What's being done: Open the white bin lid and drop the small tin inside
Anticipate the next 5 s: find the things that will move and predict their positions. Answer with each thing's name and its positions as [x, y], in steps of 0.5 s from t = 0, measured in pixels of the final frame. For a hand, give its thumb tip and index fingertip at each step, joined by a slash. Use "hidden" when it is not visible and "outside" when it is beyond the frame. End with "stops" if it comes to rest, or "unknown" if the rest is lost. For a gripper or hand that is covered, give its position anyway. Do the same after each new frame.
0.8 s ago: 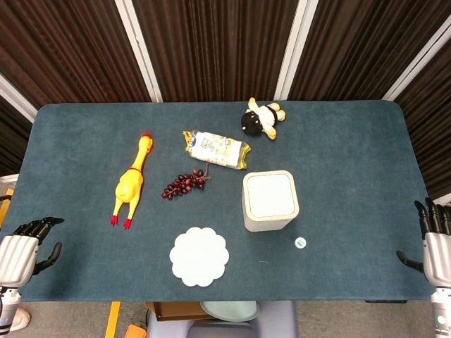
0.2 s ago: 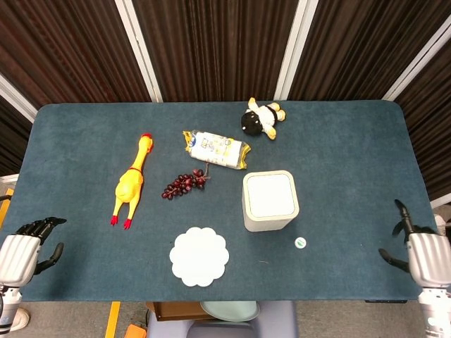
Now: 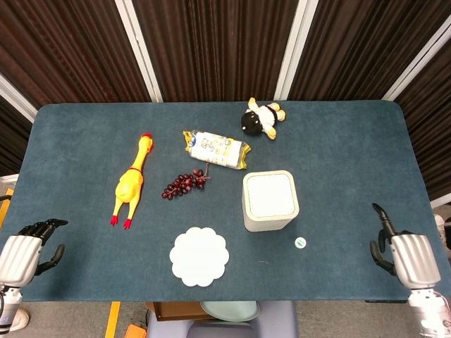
white bin lid: [270, 195] [270, 195] [270, 195] [270, 195] [270, 194] [270, 189] [270, 173] stops
left robot hand: [63, 245]/[67, 223] [62, 245]/[67, 223] [65, 246]/[70, 224] stops
right robot hand: [372, 242]/[373, 204] [336, 229]/[328, 194] [300, 220]/[285, 189] [292, 227]/[277, 199] [294, 226]/[279, 198] [299, 222]/[285, 193] [323, 214]/[313, 183] [342, 240]/[332, 213] [326, 258]/[319, 227] [313, 254]/[309, 234] [305, 250]/[300, 235]

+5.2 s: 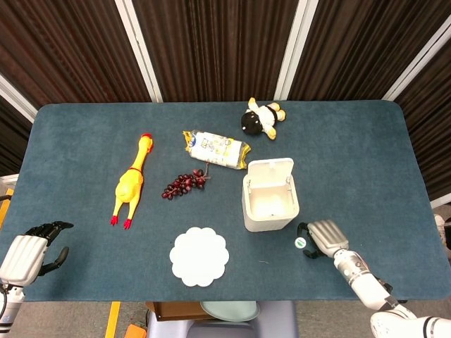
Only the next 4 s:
small round white and green tin: [300, 243] [300, 243] [301, 244] [304, 239] [311, 222] [295, 199] [276, 195] hidden hidden
right robot hand: [304, 251]/[299, 236] [302, 251]/[298, 236] [302, 250]/[299, 237] [306, 246]/[303, 233] [311, 230]/[310, 215] [296, 207]/[294, 190] [279, 203]/[275, 181] [305, 207]/[300, 177] [375, 239]/[379, 214]

